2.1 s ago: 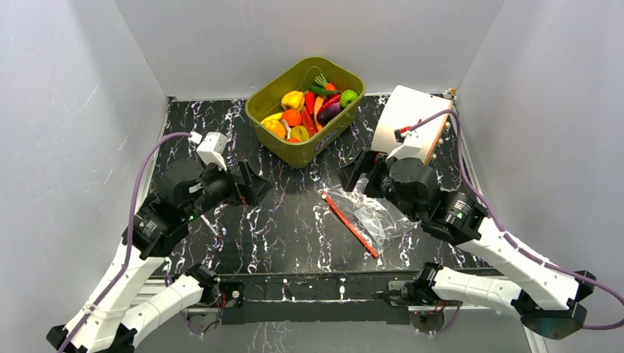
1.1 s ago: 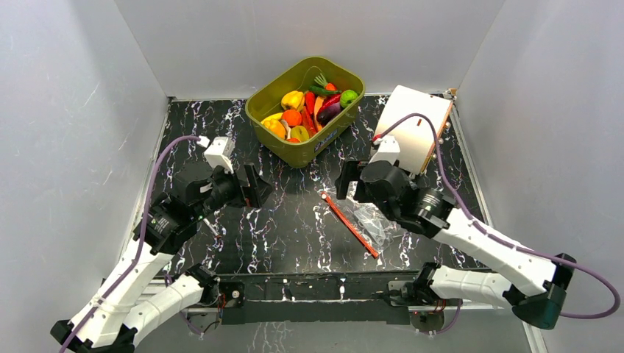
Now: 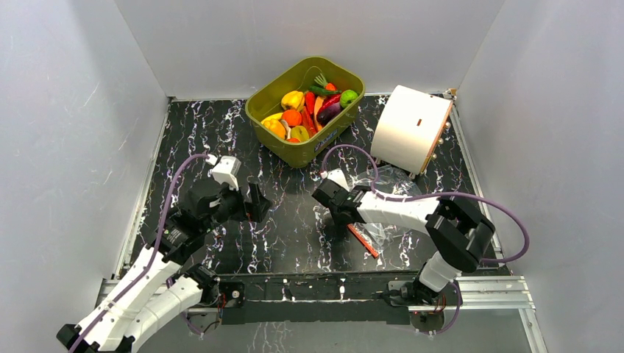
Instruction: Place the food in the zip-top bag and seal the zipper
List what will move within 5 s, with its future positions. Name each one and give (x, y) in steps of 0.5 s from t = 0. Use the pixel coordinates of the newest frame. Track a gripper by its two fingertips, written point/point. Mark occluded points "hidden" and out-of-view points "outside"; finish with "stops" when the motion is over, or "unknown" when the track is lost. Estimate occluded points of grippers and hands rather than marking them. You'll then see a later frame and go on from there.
clear zip-top bag with orange zipper: (378, 210) (378, 210) (370, 212) (363, 216) (363, 216) (360, 220) (358, 223) (333, 217) (328, 216) (321, 215) (306, 201)
robot's left gripper: (247, 197)/(272, 202) (245, 196)/(271, 202) (244, 195)/(270, 201) (244, 196)/(270, 202) (244, 196)/(270, 202) (244, 196)/(270, 202) (246, 199)/(271, 203) (275, 210)/(289, 207) (288, 209)/(295, 206) (291, 209)/(297, 207) (284, 198)/(284, 198)
robot's right gripper: (343, 219)/(346, 218) (343, 219)/(344, 219) (328, 225)/(328, 225) (331, 230)/(339, 227) (332, 237)/(340, 234) (331, 234)/(331, 234) (318, 228)/(318, 228) (304, 221)/(304, 221) (298, 214)/(298, 214) (295, 218)/(295, 218) (308, 207)/(308, 207)

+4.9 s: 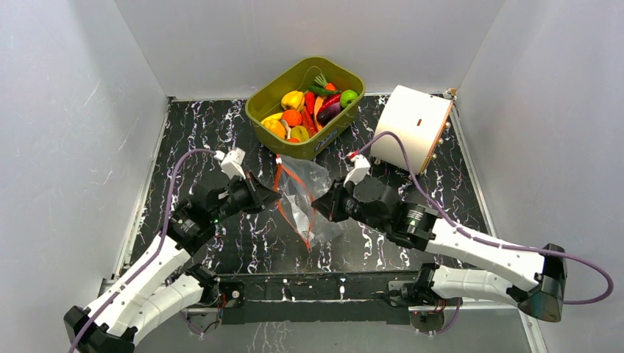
clear zip-top bag with orange zipper: (307, 202) (301, 197) (301, 199) (302, 196) (295, 182) (307, 188) (330, 186) (353, 180) (347, 194) (342, 200) (342, 201)
robot's left gripper: (281, 195)/(281, 195) (277, 187)/(277, 187) (280, 187)/(280, 187) (280, 187)/(280, 187) (264, 182)/(264, 182) (268, 186)/(276, 186) (263, 171)/(288, 171) (269, 145)/(288, 145) (259, 134)/(280, 131) (261, 132)/(275, 128) (254, 140)/(259, 138)
robot's right gripper: (313, 203)/(313, 203) (310, 203)/(314, 203) (284, 194)/(295, 194) (291, 193)/(293, 192) (330, 166)/(330, 166) (328, 174)/(328, 174) (350, 178)/(350, 178) (359, 179)/(359, 179) (352, 188)/(352, 188) (347, 190)/(347, 190) (348, 192)/(348, 192)

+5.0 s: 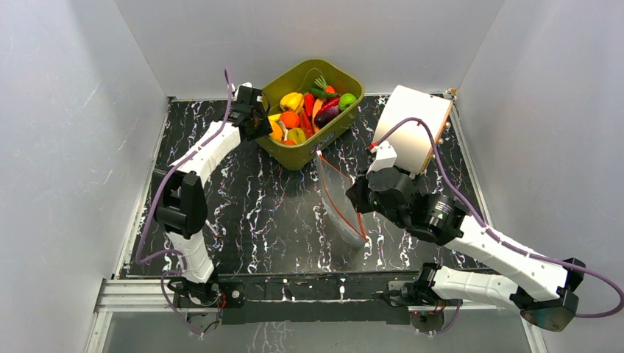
olive green bin of toy produce: (303, 114) (295, 129) (290, 138) (286, 145) stops
yellow bell pepper: (292, 102) (285, 117) (280, 127) (276, 134) (276, 134) (276, 134) hidden hidden (277, 135) stops
robot's left gripper: (261, 134)/(267, 131) (241, 160)/(246, 158) (226, 159)/(244, 153) (250, 127)/(267, 128) (267, 130)/(288, 135) (269, 129)/(289, 137) (267, 131)/(284, 139) (268, 132)/(283, 139) (271, 131)/(286, 137) (272, 129)/(287, 133) (265, 130)/(287, 138)

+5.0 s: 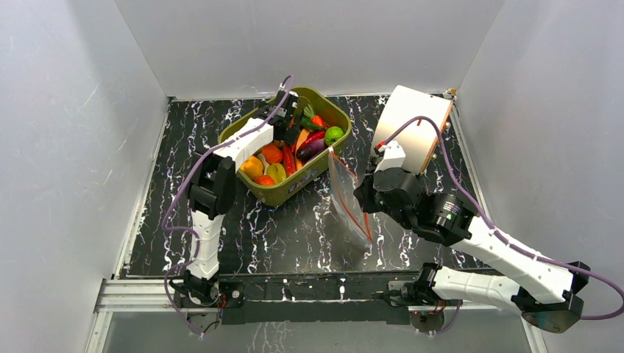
clear zip-top bag with orange zipper: (350, 201) (347, 200) (346, 201) (345, 202) (342, 204) (339, 204) (334, 204) (330, 198) (331, 189) (336, 188) (336, 195)
yellow bell pepper: (278, 136) hidden hidden hidden (284, 117) (294, 138) (306, 165) (310, 172) (307, 180) (305, 178) (308, 173)
robot's left gripper: (262, 131)/(285, 138) (266, 134)/(289, 141) (269, 136)/(288, 141) (269, 135)/(288, 140) (270, 123)/(291, 126) (286, 152)/(302, 155) (303, 179)/(308, 178) (306, 187)/(311, 181) (299, 191)/(310, 186) (301, 184)/(311, 178) (307, 182)/(314, 173)
robot's right gripper: (355, 192)/(355, 192) (353, 190)/(353, 190) (351, 192)/(351, 192) (348, 195)/(348, 195) (346, 195)/(346, 195) (344, 195)/(344, 195) (331, 188)/(331, 188) (324, 185)/(324, 185) (326, 179)/(326, 179) (329, 182)/(329, 182) (327, 186)/(327, 186)

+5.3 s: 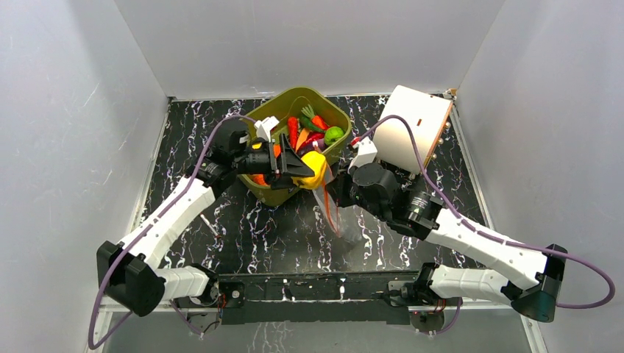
clear zip-top bag with orange zipper: (336, 198) (340, 193) (343, 200) (344, 205) (345, 204) (343, 199) (342, 196) (347, 199) (350, 201) (330, 205) (328, 204)
yellow bell pepper: (310, 171) (298, 178) (302, 177) (302, 179) (303, 185) (303, 191) (302, 193) (302, 190) (298, 188) (296, 188) (305, 181)
robot's left gripper: (304, 183)/(313, 175) (289, 191)/(304, 185) (295, 188)/(308, 182) (296, 190)/(308, 184) (297, 197)/(308, 191) (297, 203)/(309, 197) (295, 203)/(308, 196) (301, 204)/(310, 196) (289, 199)/(304, 194) (292, 197)/(304, 192) (302, 195)/(309, 188)
robot's right gripper: (327, 186)/(327, 186) (336, 185)/(336, 185) (327, 193)/(327, 193) (320, 193)/(320, 193) (328, 189)/(328, 189) (323, 185)/(323, 185) (312, 191)/(312, 191) (309, 188)/(309, 188) (321, 192)/(321, 192) (328, 190)/(328, 190) (323, 187)/(323, 187)

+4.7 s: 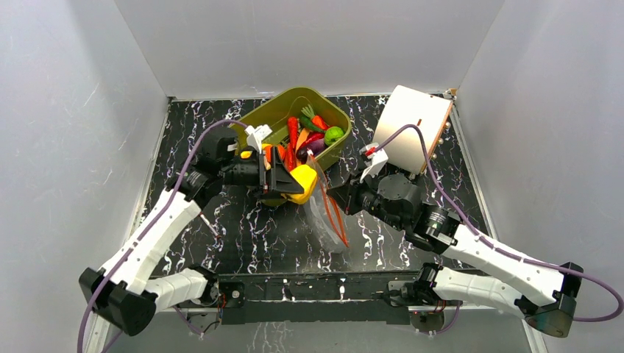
clear zip-top bag with orange zipper: (328, 208) (328, 201) (336, 184) (359, 182) (348, 199) (347, 200) (340, 198) (331, 198) (326, 200) stops
yellow bell pepper: (300, 183) (309, 180) (307, 177) (307, 177) (309, 182) (311, 191) (312, 195) (314, 201) (323, 209) (327, 215) (322, 217)
robot's left gripper: (292, 196)/(303, 191) (303, 194)/(309, 187) (299, 189)/(308, 183) (298, 190)/(309, 184) (302, 196)/(312, 190) (306, 204)/(317, 197) (306, 207)/(319, 201) (301, 204)/(316, 197) (298, 204)/(313, 198) (305, 196)/(305, 196) (311, 187)/(311, 187)
robot's right gripper: (328, 190)/(328, 190) (322, 187)/(322, 187) (331, 168)/(331, 168) (363, 157)/(363, 157) (333, 191)/(333, 191) (330, 187)/(330, 187) (317, 187)/(317, 187) (315, 184)/(315, 184) (320, 185)/(320, 185) (324, 185)/(324, 185) (328, 184)/(335, 183)

